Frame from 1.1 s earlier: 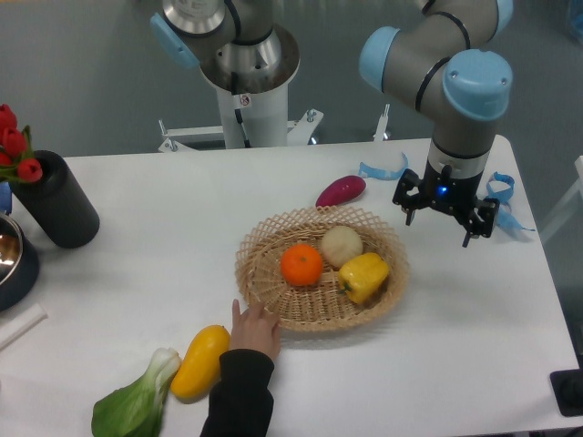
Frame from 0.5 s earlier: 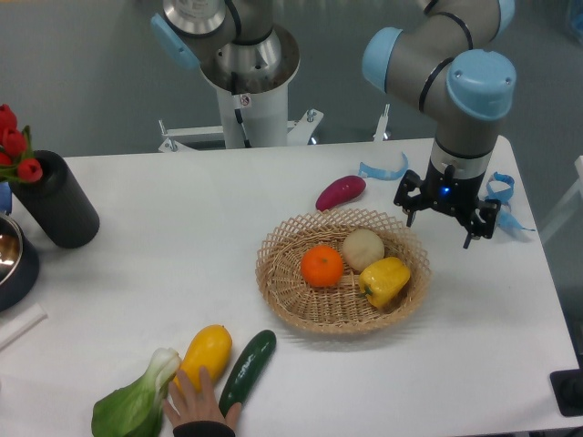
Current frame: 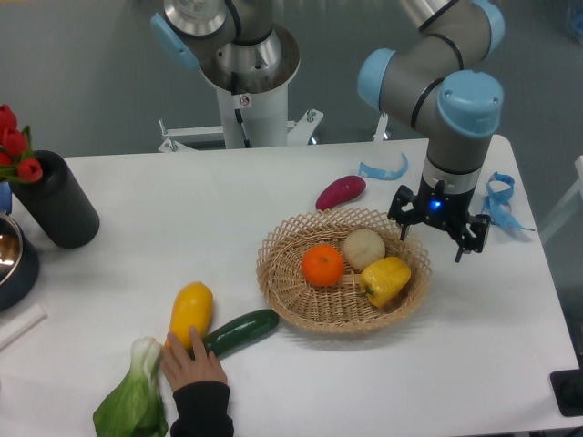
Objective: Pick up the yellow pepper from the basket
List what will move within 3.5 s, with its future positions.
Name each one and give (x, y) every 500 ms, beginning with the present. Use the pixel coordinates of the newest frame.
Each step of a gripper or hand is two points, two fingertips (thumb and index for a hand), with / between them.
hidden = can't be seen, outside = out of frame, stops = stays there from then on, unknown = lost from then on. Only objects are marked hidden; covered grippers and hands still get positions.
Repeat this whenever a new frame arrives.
yellow bell pepper: (384, 280) (384, 280) (384, 280) (382, 281) (378, 281) (377, 281) (390, 272) (403, 262)
yellow mango: (190, 318) (189, 305) (189, 305) (191, 296) (192, 285) stops
green cucumber: (234, 334) (232, 335) (232, 335) (231, 329) (229, 322) stops
green bok choy: (132, 399) (130, 392) (139, 346) (142, 339) stops
human hand: (213, 352)/(193, 328) (144, 394)/(106, 384) (213, 355)/(179, 335) outside outside outside outside outside
gripper: (457, 257)/(406, 238) (429, 271)/(386, 244) (404, 274)/(365, 244) (403, 280)/(364, 250) (397, 287)/(359, 257) (394, 291)/(355, 263) (382, 284)/(372, 277) (407, 270)/(396, 263)

